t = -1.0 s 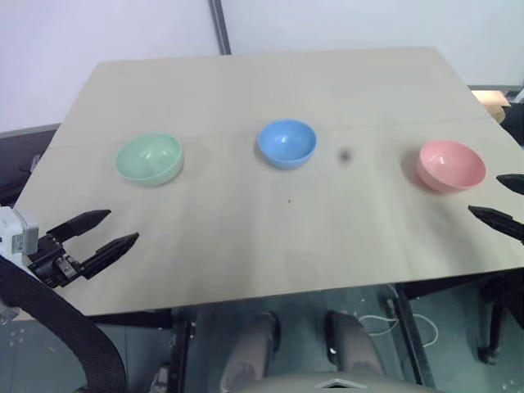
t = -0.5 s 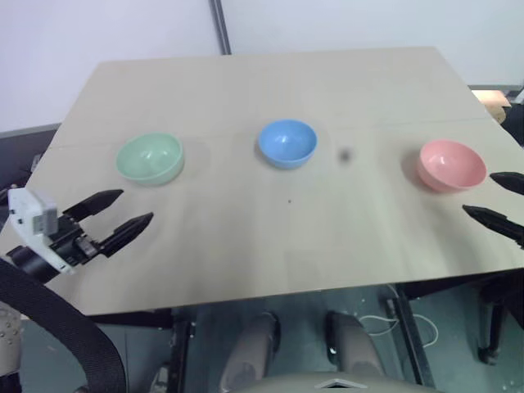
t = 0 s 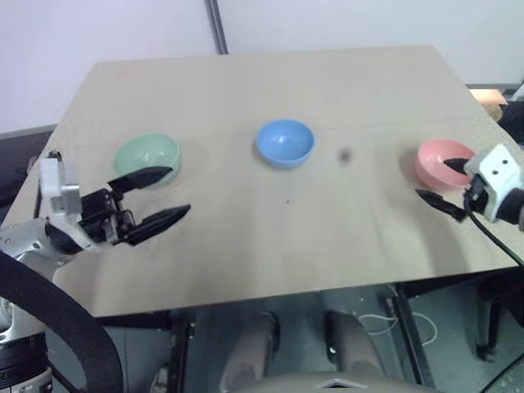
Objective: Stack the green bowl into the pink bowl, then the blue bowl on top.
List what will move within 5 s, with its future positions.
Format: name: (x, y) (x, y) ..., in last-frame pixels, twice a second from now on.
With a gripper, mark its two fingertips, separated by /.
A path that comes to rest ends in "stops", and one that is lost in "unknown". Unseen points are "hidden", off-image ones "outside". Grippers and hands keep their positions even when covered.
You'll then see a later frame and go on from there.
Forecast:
pink bowl: (450, 166) (451, 163) (361, 173) (315, 181) (307, 182) (299, 183) (299, 184) (305, 185) stops
green bowl: (148, 159) (148, 159) (146, 159) (143, 159) (140, 160) (136, 161) (156, 150) (275, 142) (310, 181) (311, 178) (309, 177)
blue bowl: (287, 143) (287, 143) (284, 143) (281, 143) (278, 142) (274, 140) (275, 140) (281, 141) (282, 140) (286, 138) (283, 136)
left gripper: (173, 169)/(191, 205) (196, 158)/(200, 210) (181, 172)/(192, 214) (168, 178)/(181, 212) (159, 173)/(172, 196) (150, 167)/(162, 181) (172, 164)/(177, 170) (268, 159)/(267, 169) (284, 170)/(275, 194) (243, 130)/(235, 149) (272, 134)/(263, 147)
right gripper: (443, 161)/(415, 190) (443, 177)/(431, 188) (358, 193)/(346, 203) (311, 193)/(301, 207) (317, 172)/(304, 197) (322, 152)/(307, 188) (335, 145)/(318, 181) (369, 148)/(346, 180) (384, 151)/(357, 181) (390, 151)/(361, 181) (403, 158)/(373, 186)

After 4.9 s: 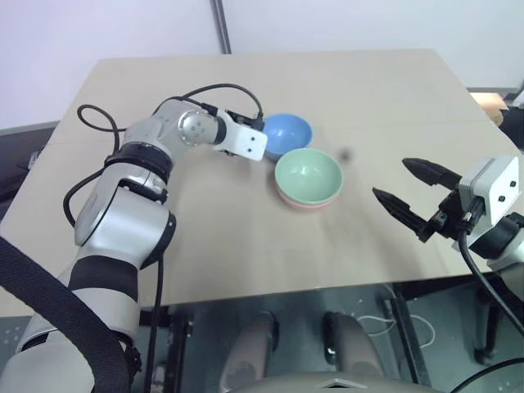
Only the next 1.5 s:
blue bowl: (284, 138) (284, 127) (299, 118) (308, 173)
left gripper: (273, 133)/(262, 148) (271, 136)/(268, 143) (283, 136)/(279, 145) (293, 154)/(283, 178)
right gripper: (402, 160)/(373, 188) (406, 150)/(375, 179) (405, 148)/(375, 176) (400, 147)/(370, 175)

